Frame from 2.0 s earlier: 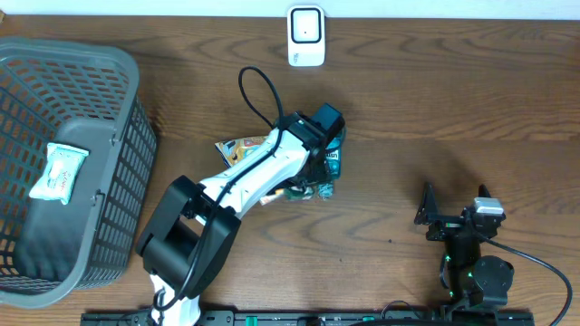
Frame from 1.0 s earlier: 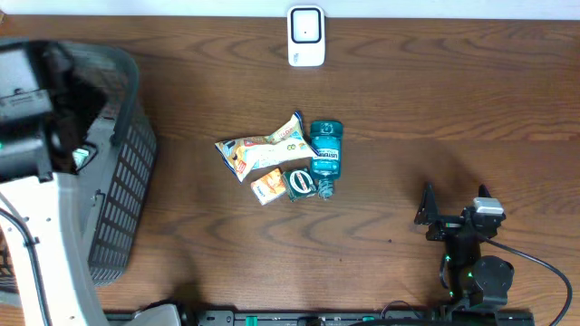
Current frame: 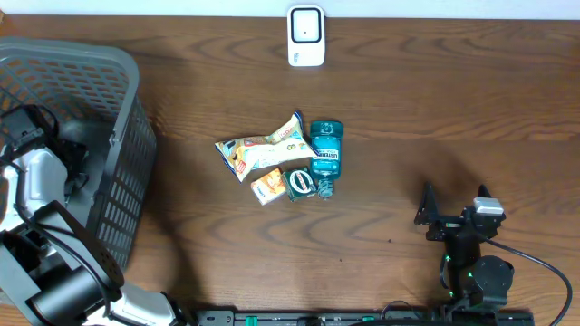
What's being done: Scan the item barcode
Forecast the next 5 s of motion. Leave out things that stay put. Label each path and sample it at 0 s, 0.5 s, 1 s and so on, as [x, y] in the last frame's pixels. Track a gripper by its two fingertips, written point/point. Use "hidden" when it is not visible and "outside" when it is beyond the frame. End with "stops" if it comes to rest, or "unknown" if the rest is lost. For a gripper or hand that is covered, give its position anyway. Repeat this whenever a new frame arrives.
mint wipes packet: hidden hidden [64, 170] [138, 118] [211, 66] [350, 100] [377, 137] [378, 144] stops
robot's left gripper: [50, 200]/[66, 159] [46, 205]/[58, 164] [57, 183]/[58, 181] [5, 131]/[6, 130] [199, 77]/[200, 77] [336, 103]/[338, 102] [364, 144]/[367, 141] [347, 148]/[381, 130] [313, 96]/[357, 101] [166, 35]/[224, 32] [46, 90]/[124, 79]

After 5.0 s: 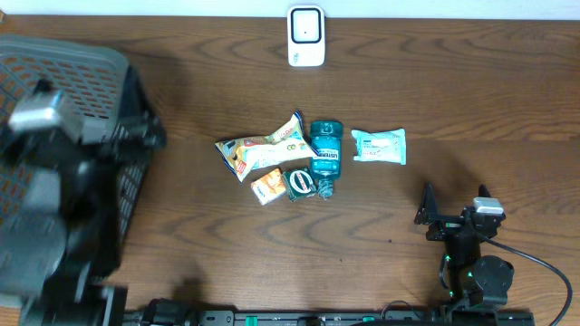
robot's left gripper: [51, 85]/[129, 74] outside/[27, 188] outside outside/[32, 306] [63, 204]/[131, 195] [113, 187]/[169, 179] [127, 201]/[179, 193] [143, 209]/[189, 198] [148, 214]/[190, 199] stops
robot's right gripper: [429, 182]/[479, 186] [429, 182]/[479, 186] [429, 182]/[479, 186] [428, 182]/[476, 185] [407, 188]/[445, 189] [407, 154]/[444, 167] [387, 135]/[412, 159] [386, 140]/[412, 170] [379, 131]/[403, 163] [374, 132]/[395, 164] [378, 149]/[379, 150]

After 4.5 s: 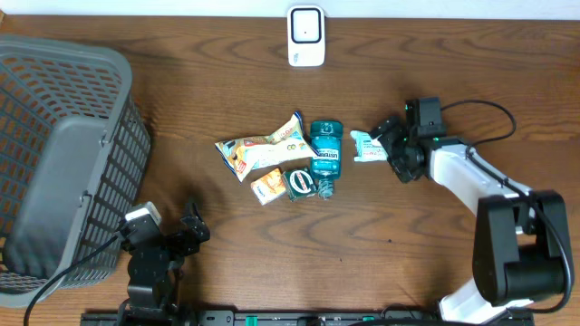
mint wipes packet: [377, 146] [369, 147] [379, 143] [376, 169] [374, 176] [374, 166] [376, 159] [385, 179] [384, 180] [383, 181] [368, 182]
robot's right gripper: [374, 131]/[393, 161] [378, 150]/[378, 150] [386, 145]/[386, 145] [377, 181]/[377, 182] [376, 186]/[376, 186] [375, 172]/[375, 173] [377, 163]/[377, 164] [374, 155]/[411, 168] [363, 174]/[399, 175] [386, 189]/[392, 189] [345, 196]/[345, 196]

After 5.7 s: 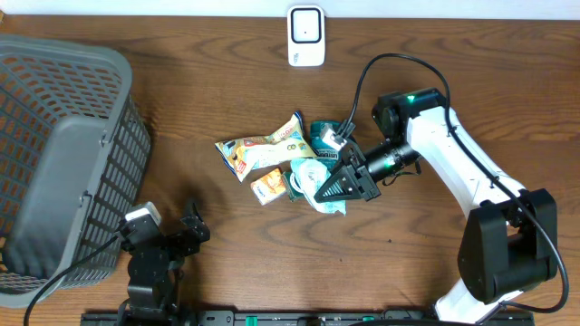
mint wipes packet: [318, 186] [306, 138] [320, 68] hidden hidden hidden hidden hidden [578, 138] stops
robot's right gripper: [316, 197]/[316, 196] [309, 149]/[309, 148] [329, 75]/[330, 74] [328, 32]/[328, 31] [334, 31]/[335, 30] [491, 47]/[493, 46] outside [570, 120]/outside [399, 85]/[443, 95] [303, 124]/[343, 124] [304, 135]/[340, 135]

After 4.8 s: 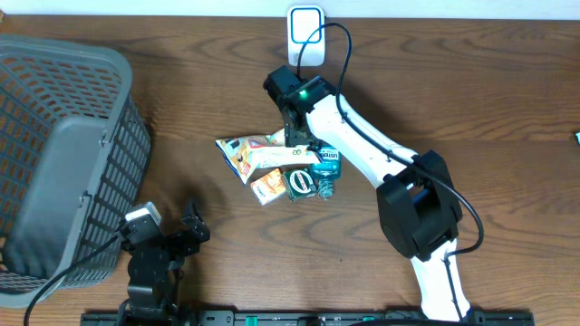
robot's right gripper: [303, 136]/[339, 135] [304, 134]/[340, 136] [309, 135]/[349, 139] [315, 134]/[356, 141] [312, 140]/[352, 145] [316, 156]/[344, 155] [318, 157]/[332, 150] [327, 164]/[340, 160] [333, 155]/[343, 151] [322, 156]/[341, 146] [322, 148]/[334, 142]

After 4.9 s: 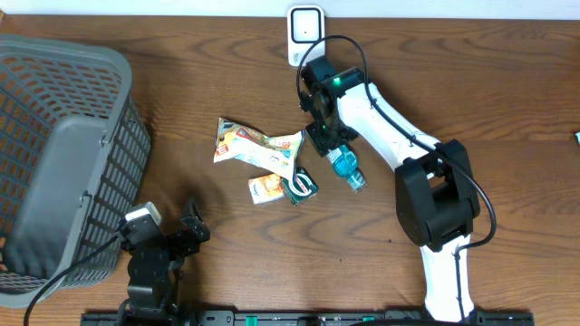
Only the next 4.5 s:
teal mouthwash bottle: [337, 154] [330, 160] [323, 166] [324, 174] [327, 171] [325, 129] [318, 81] hidden hidden [431, 33]
robot's left gripper: [148, 214]/[190, 199] [148, 214]/[190, 199] [149, 214]/[190, 199] [149, 214]/[190, 199] [149, 214]/[190, 199] [150, 221]/[192, 206] [151, 226]/[193, 211] stops
robot's right gripper: [320, 150]/[337, 140] [319, 146]/[323, 144] [308, 162]/[311, 161] [316, 172]/[318, 171] [318, 173]/[319, 172] [319, 121]/[323, 118] [308, 53]/[312, 48] [308, 25]/[312, 21] [300, 28]/[303, 23] [403, 43]/[408, 39]

